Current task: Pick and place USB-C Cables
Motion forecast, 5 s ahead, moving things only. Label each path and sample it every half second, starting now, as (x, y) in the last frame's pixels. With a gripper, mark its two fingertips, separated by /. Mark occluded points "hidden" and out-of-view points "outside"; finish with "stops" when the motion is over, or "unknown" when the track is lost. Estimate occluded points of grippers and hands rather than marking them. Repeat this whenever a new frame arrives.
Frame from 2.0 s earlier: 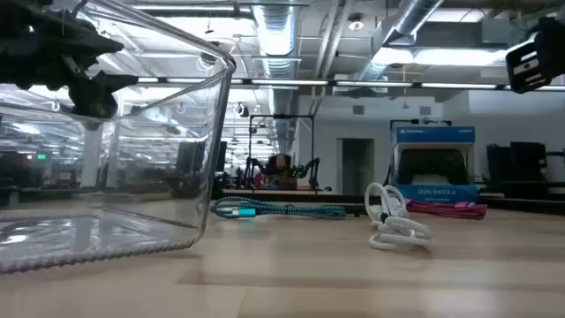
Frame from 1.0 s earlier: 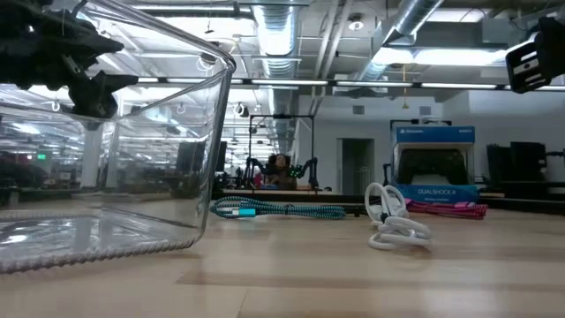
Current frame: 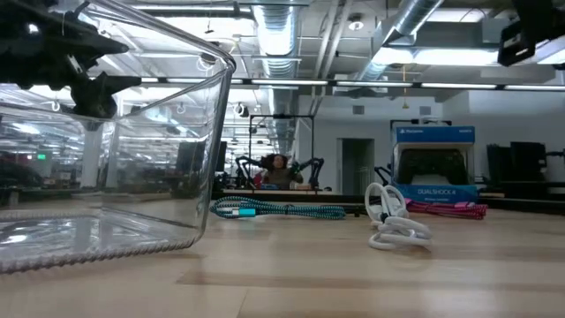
left gripper: (128, 48)/(141, 80) (139, 52)/(147, 84) (147, 58)/(152, 87) (152, 64)/(154, 91) (152, 64)/(154, 91) (152, 64)/(154, 91) (151, 64)/(153, 91) (150, 62)/(153, 89) stops
right gripper: outside outside (470, 0)/(490, 0) (444, 0)/(459, 0) (417, 36)/(428, 49) (435, 122)/(454, 125) (437, 163)/(459, 164) (438, 191)/(462, 188) (441, 212)/(462, 207) (445, 216)/(453, 212) (445, 213)/(450, 209)

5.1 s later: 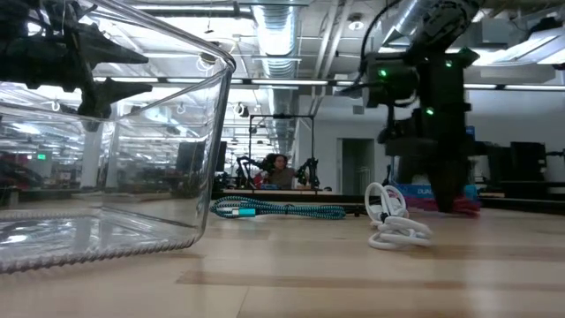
pink braided cable: (440, 205) (378, 145) (328, 96) hidden hidden hidden hidden hidden hidden hidden hidden
left gripper: (148, 60)/(152, 87) (148, 60)/(152, 87) (148, 60)/(152, 87) (149, 60)/(152, 87) (149, 60)/(152, 87) (149, 58)/(152, 86) (144, 42)/(149, 72) (128, 16)/(140, 41) (120, 0)/(136, 24) (122, 0)/(139, 25) (124, 0)/(141, 25)
right gripper: (445, 213)/(449, 208) (384, 154)/(389, 150) (335, 107)/(341, 102) outside outside outside outside outside outside outside outside

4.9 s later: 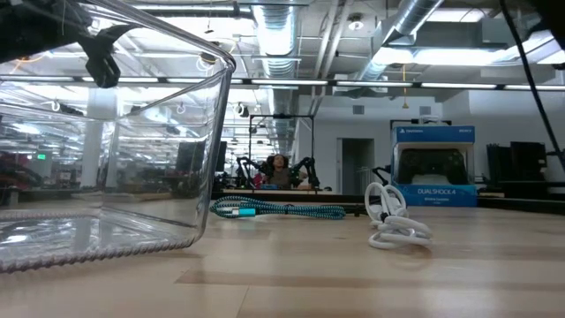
pink braided cable: hidden hidden hidden hidden hidden (78, 132) (77, 129) (77, 129) (68, 157) (50, 216) (50, 216)
clear plastic bin: (108, 137) (108, 137) (108, 137) (110, 137) (113, 138) (115, 138) (118, 138) stops
left gripper: (124, 0)/(141, 26) (124, 0)/(140, 25) (139, 4)/(149, 37) (143, 14)/(151, 47) (146, 25)/(153, 56) (148, 34)/(154, 64) stops
right gripper: outside outside outside outside outside (64, 145)/(77, 149) (62, 142)/(74, 145) (62, 141)/(73, 144) (57, 138)/(78, 145) (47, 110)/(84, 126) (42, 18)/(71, 32)

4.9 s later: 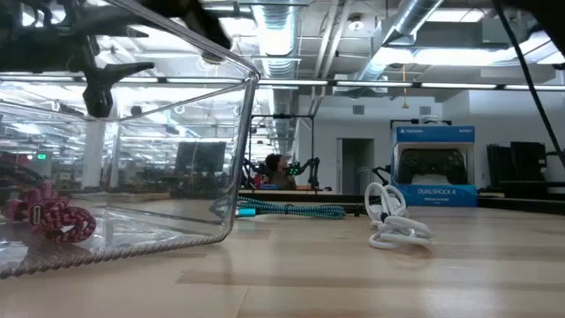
black cable: (362, 209) (362, 209) (362, 209) (362, 209) (362, 209) (362, 209) (362, 209) (362, 209) (361, 208) (352, 199) (355, 139)
left gripper: (149, 35)/(154, 64) (149, 38)/(154, 67) (149, 38)/(154, 67) (149, 39)/(154, 69) (150, 42)/(154, 72) (150, 45)/(154, 75) stops
right gripper: (42, 18)/(71, 32) outside outside (424, 0)/(431, 9) (417, 82)/(423, 87) (407, 155)/(412, 158) (395, 186)/(399, 192) (384, 211)/(388, 218) (383, 212)/(385, 216) (370, 201)/(372, 205) (364, 141)/(367, 145)

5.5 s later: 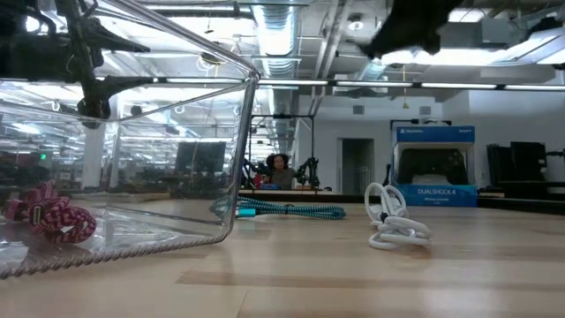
pink braided cable: (50, 216) (50, 216) (50, 216) (50, 216) (50, 216) (50, 216) (50, 216) (50, 216) (52, 213) (73, 219) (75, 219)
black cable: (370, 49) hidden hidden hidden hidden hidden (93, 34) (100, 94) (97, 124) (103, 147) (99, 148)
clear plastic bin: (121, 140) (121, 140) (121, 140) (121, 140) (121, 140) (121, 140) (121, 140) (121, 140) (122, 140) (132, 142) (133, 142)
right gripper: (366, 52)/(371, 57) outside outside outside outside outside (108, 44)/(117, 50) (114, 104)/(127, 113) (107, 132)/(121, 142) (114, 155)/(130, 166) (109, 155)/(129, 166)

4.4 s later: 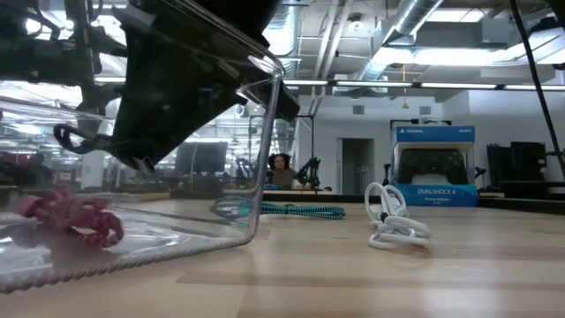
pink braided cable: (72, 219) (73, 219) (79, 219) (86, 219) stops
black cable: (103, 147) (101, 148) (94, 149) (103, 175) (108, 190) stops
right gripper: (115, 155)/(131, 166) (110, 155)/(127, 166) (104, 157)/(137, 164) outside outside outside outside (490, 53)/(529, 42) (437, 69)/(481, 62) (384, 85)/(433, 82) (369, 155)/(422, 160)

